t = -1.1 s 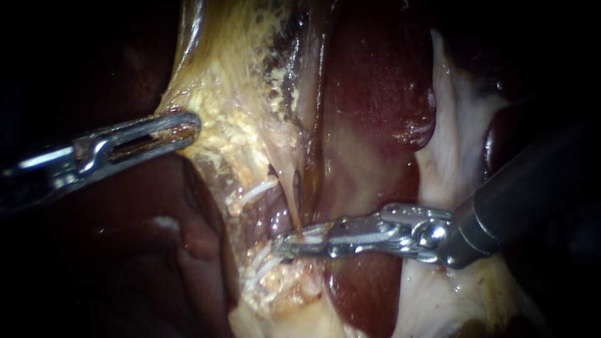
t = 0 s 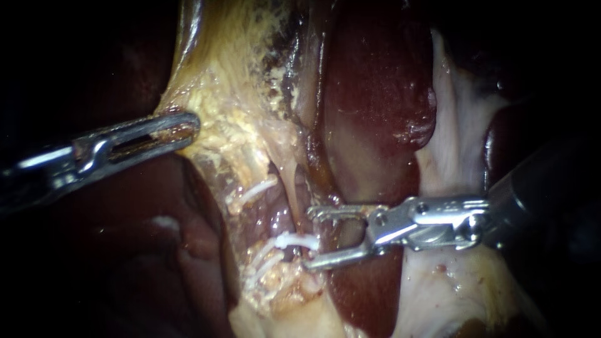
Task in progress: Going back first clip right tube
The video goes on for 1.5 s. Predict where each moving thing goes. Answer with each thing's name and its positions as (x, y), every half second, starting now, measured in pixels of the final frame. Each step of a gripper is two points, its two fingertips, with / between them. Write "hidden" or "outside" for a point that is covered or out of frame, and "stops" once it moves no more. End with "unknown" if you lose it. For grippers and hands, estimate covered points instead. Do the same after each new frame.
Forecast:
yellowish gallbladder: (241, 83) (243, 83) (255, 83) (269, 83)
left gripper: (199, 119)/(195, 134) (201, 121)/(197, 136) (224, 123)/(221, 137) (253, 122)/(249, 135)
right gripper: (311, 212)/(305, 266) (341, 169)/(341, 232) (360, 157)/(360, 223) (365, 158)/(365, 223)

